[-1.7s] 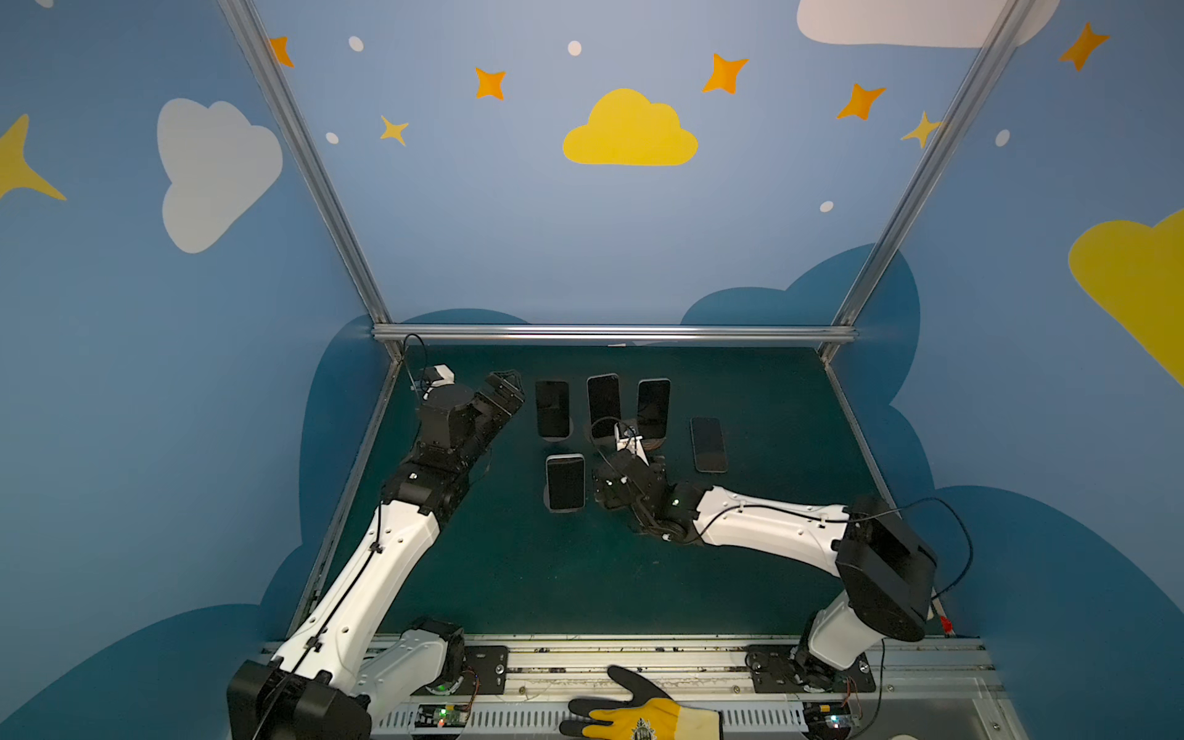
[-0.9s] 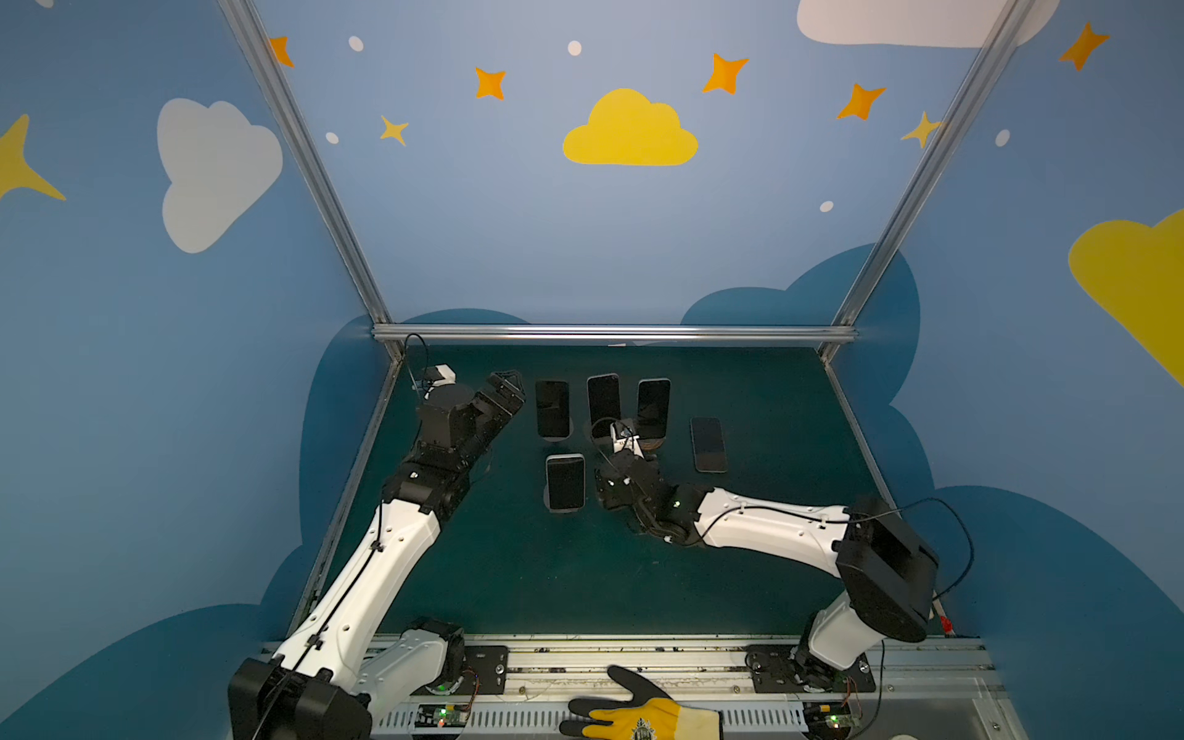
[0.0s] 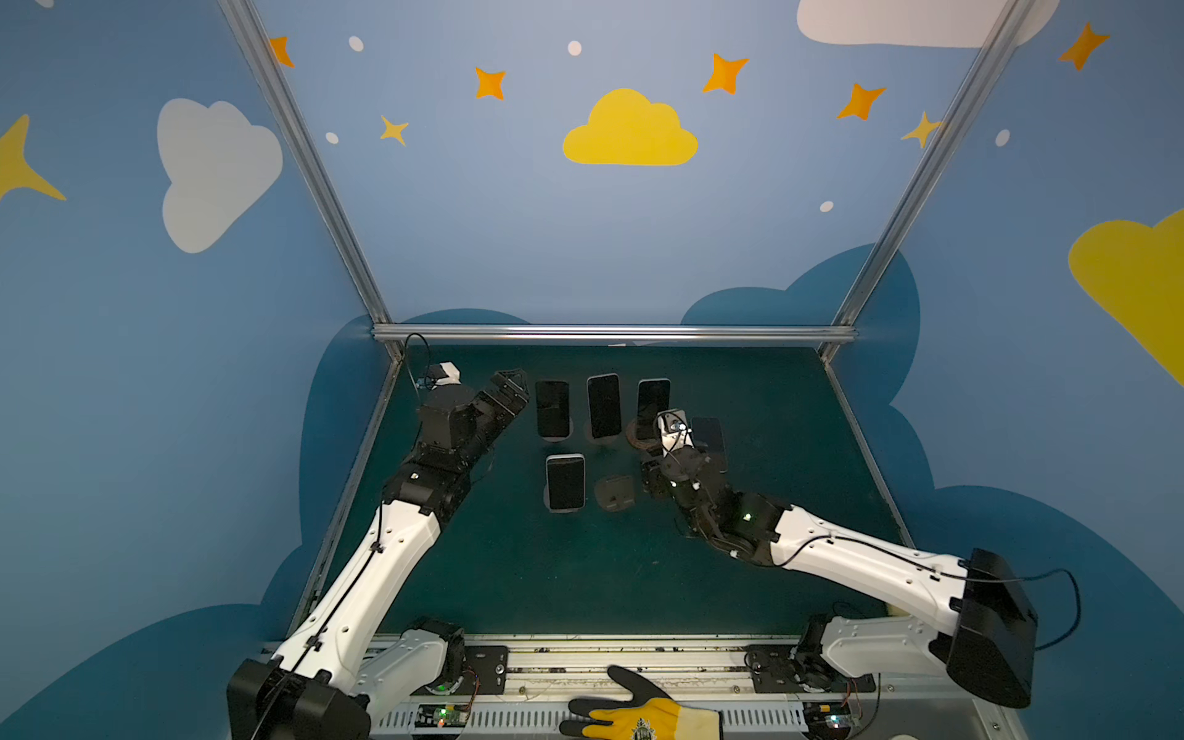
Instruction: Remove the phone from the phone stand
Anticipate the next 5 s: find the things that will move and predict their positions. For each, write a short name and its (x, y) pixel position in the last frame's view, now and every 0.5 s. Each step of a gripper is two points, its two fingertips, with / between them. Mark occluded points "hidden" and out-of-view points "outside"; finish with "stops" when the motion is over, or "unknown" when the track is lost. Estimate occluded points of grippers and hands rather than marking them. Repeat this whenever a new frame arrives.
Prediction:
black phone: (666, 466) (701, 458) (735, 449) (770, 440) (762, 439) (755, 438) (747, 437) (750, 442) stops
left gripper: (507, 374)/(529, 394) (514, 375)/(536, 398) (522, 376)/(543, 401) (529, 377)/(549, 405) (531, 378)/(551, 406) (533, 379)/(553, 406) (535, 379)/(555, 407) (535, 379)/(555, 407) (530, 376)/(550, 404) stops
right gripper: (646, 470)/(686, 466) (680, 460)/(721, 458) (715, 450)/(755, 449) (749, 440)/(790, 440) (744, 430)/(782, 430) (738, 421)/(774, 421) (733, 411)/(766, 411) (733, 418)/(769, 418) (731, 423)/(770, 423) stops

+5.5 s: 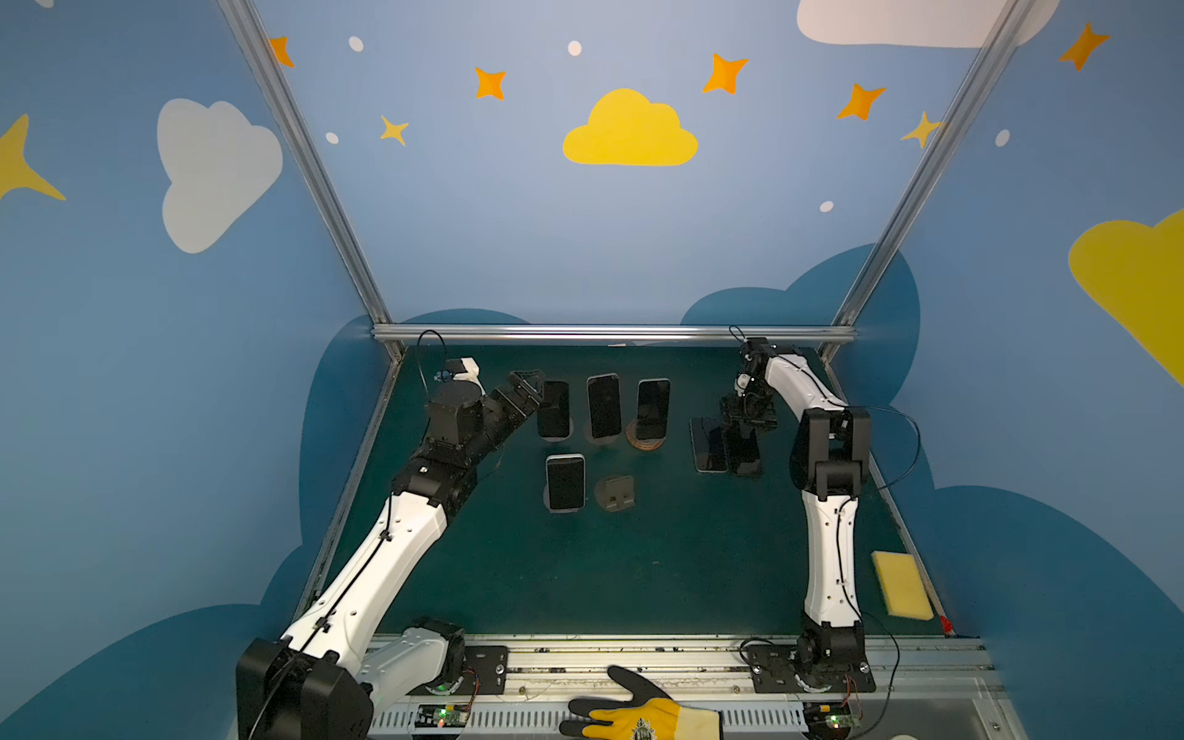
left gripper: (524, 372)/(544, 400) (525, 372)/(546, 400) (569, 398)/(584, 433) (619, 435)/(631, 473) (671, 457)/(686, 493) (702, 472)/(719, 506) (693, 464)/(707, 493) (689, 460)/(702, 489) (690, 461)/(703, 490) (689, 467)/(705, 504) (681, 484)/(703, 525)
right gripper: (722, 424)/(768, 424) (731, 400)/(779, 400) (741, 448)/(770, 432) (752, 480)/(767, 452) stops

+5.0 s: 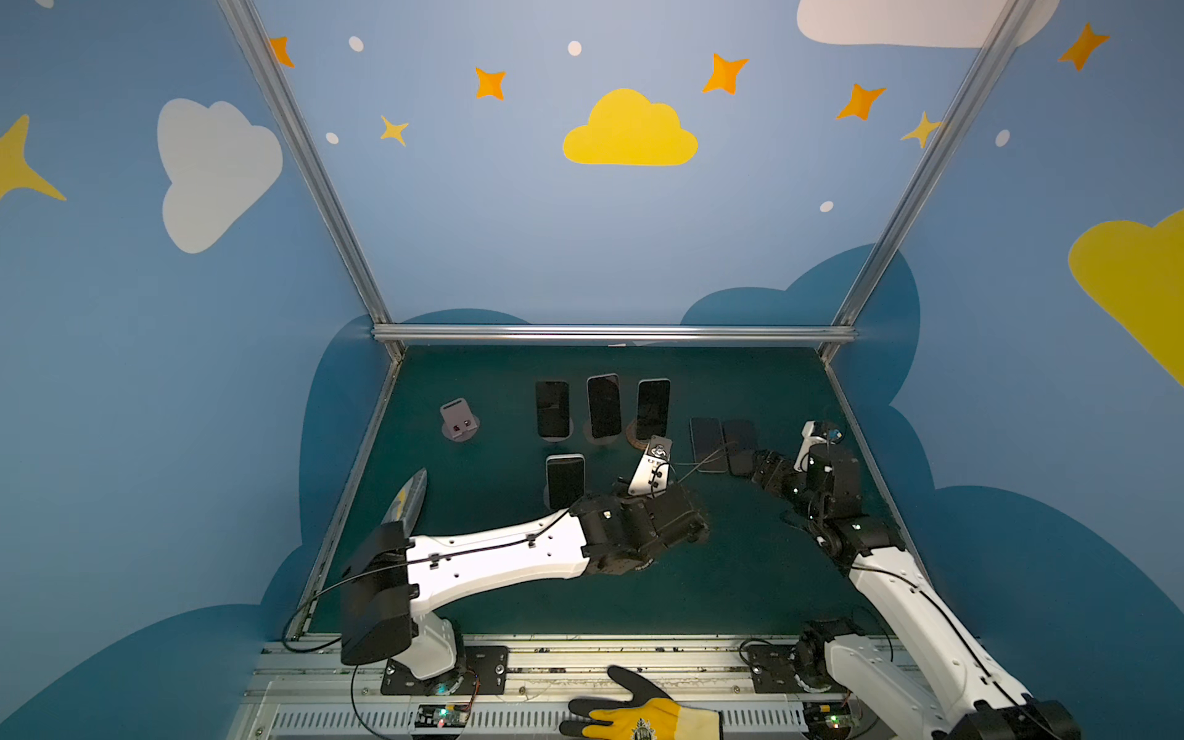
dark grey phone stand: hidden hidden (527, 359) (511, 351) (504, 373) (498, 389) stops
left gripper: (686, 488)/(709, 531) (608, 416)/(629, 444) (520, 344)/(540, 353) (503, 346)/(525, 350) (498, 365)/(520, 369) (496, 380)/(518, 383) (490, 377)/(522, 382) (492, 288)/(520, 321) (499, 355)/(520, 387) (489, 359)/(511, 389) (481, 357)/(504, 388)
right gripper: (751, 479)/(766, 451) (749, 479)/(764, 451) (749, 479)/(764, 451) (749, 479)/(764, 451) (748, 479)/(764, 451) (750, 478)/(766, 449) (758, 480)/(773, 450) (750, 479)/(767, 446) (677, 502)/(695, 468) (594, 508)/(611, 471) (545, 498)/(589, 478)

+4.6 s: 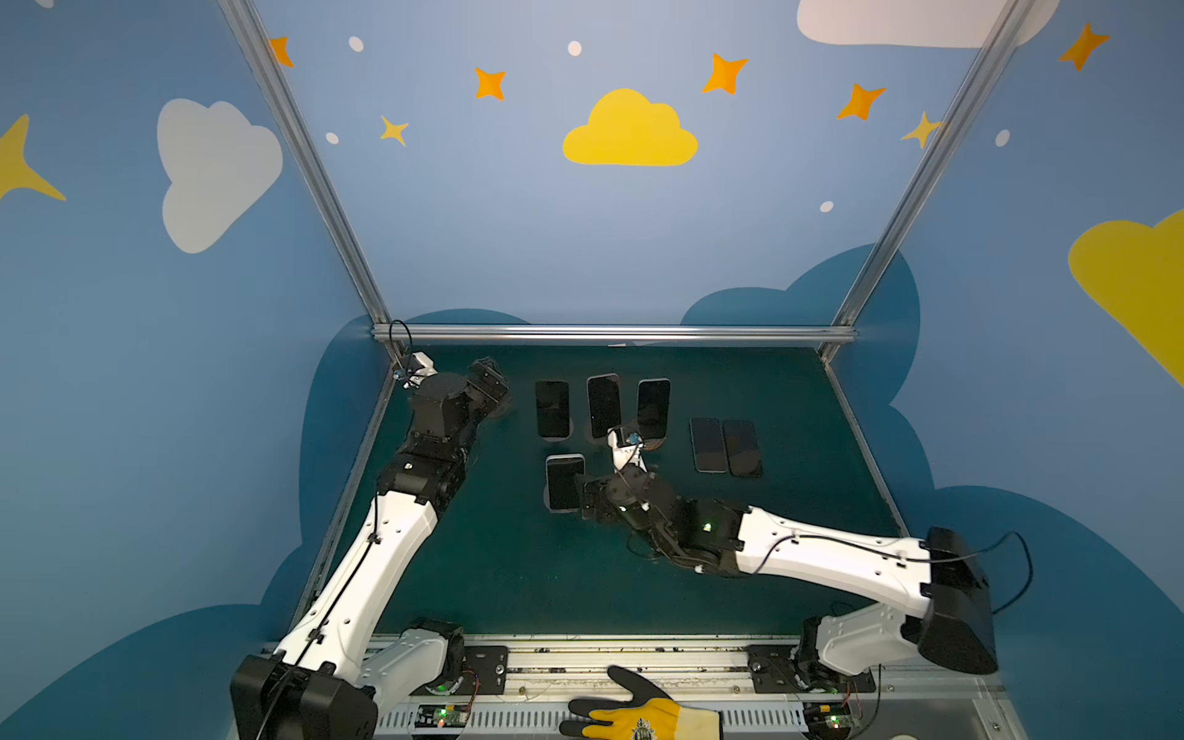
white-edged phone: (564, 483) (564, 483) hidden hidden hidden hidden hidden hidden (566, 481) (572, 480) (591, 475)
right gripper: (577, 509)/(594, 472) (536, 496)/(588, 479) (538, 475)/(590, 472) (538, 475)/(590, 472) (535, 477)/(588, 473) (535, 474)/(587, 472) (538, 475)/(586, 473) (542, 479)/(586, 477) (544, 481)/(588, 479) (550, 482)/(594, 480) (568, 478)/(613, 475)

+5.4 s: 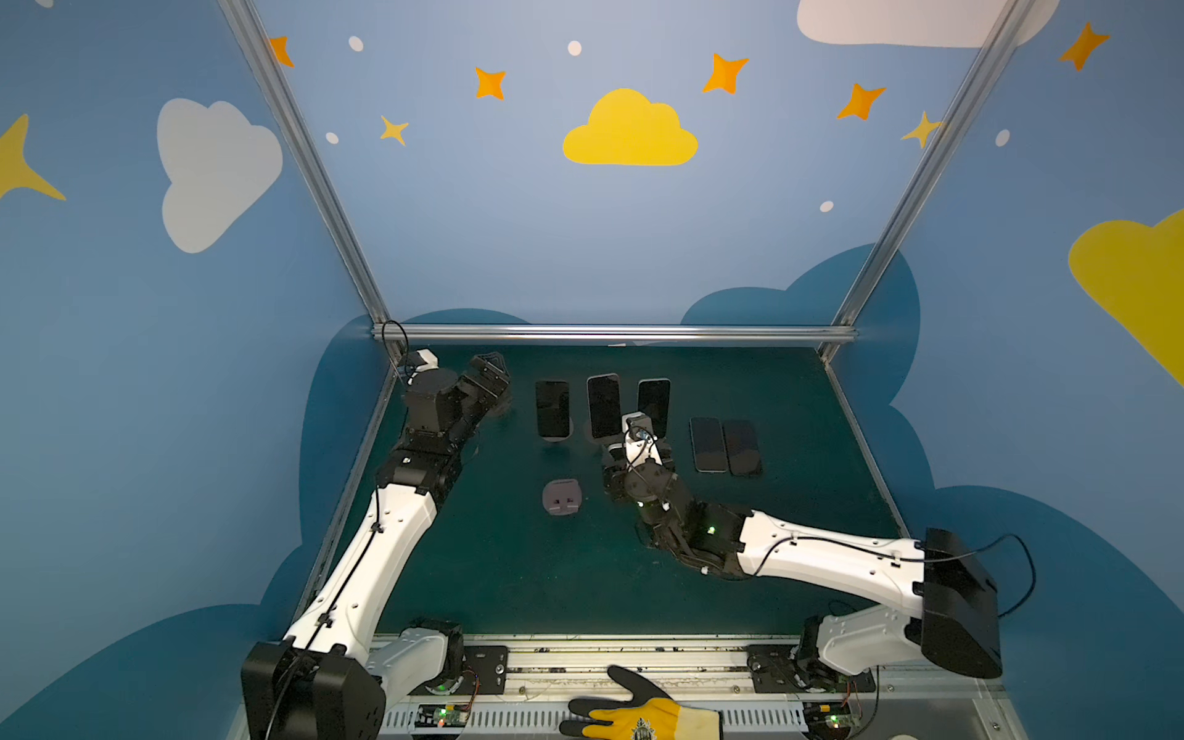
white-edged phone: (629, 470) (709, 454) (767, 443) (792, 440) (790, 439) (787, 447) stops
left gripper: (488, 353)/(511, 385) (517, 361)/(540, 393) (538, 368)/(560, 400) (548, 374)/(568, 405) stops
right gripper: (607, 472)/(651, 470) (685, 456)/(731, 454) (744, 444)/(788, 443) (771, 440)/(812, 440) (770, 426)/(811, 426) (767, 423)/(808, 423) stops

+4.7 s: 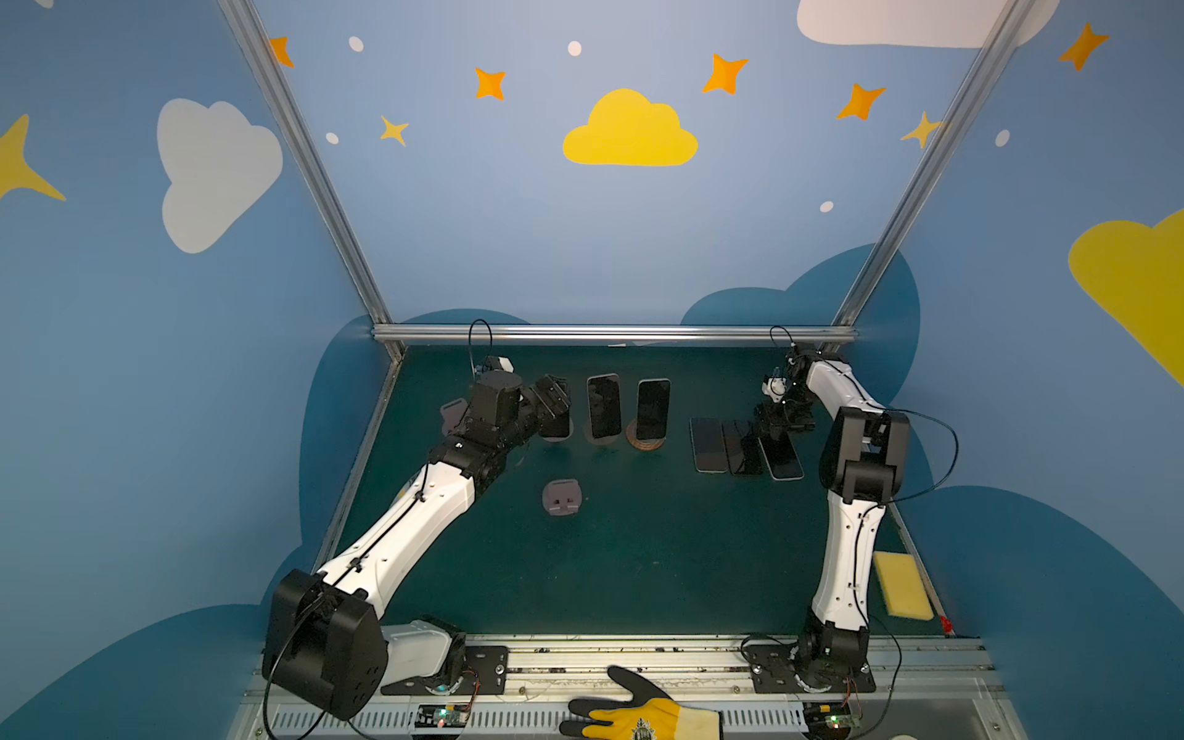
left gripper: (551, 377)/(570, 407) (551, 377)/(570, 407) (547, 368)/(565, 402) (551, 378)/(569, 414) (568, 418)/(584, 451) (585, 457)/(599, 488) (582, 440)/(596, 472) (559, 431)/(574, 464) (535, 436)/(554, 474) (566, 482)/(583, 515) (586, 462)/(599, 496)
right gripper: (753, 427)/(803, 424) (762, 424)/(810, 418) (753, 422)/(780, 404) (741, 430)/(755, 403) (724, 451)/(735, 420) (707, 472)/(716, 437) stops

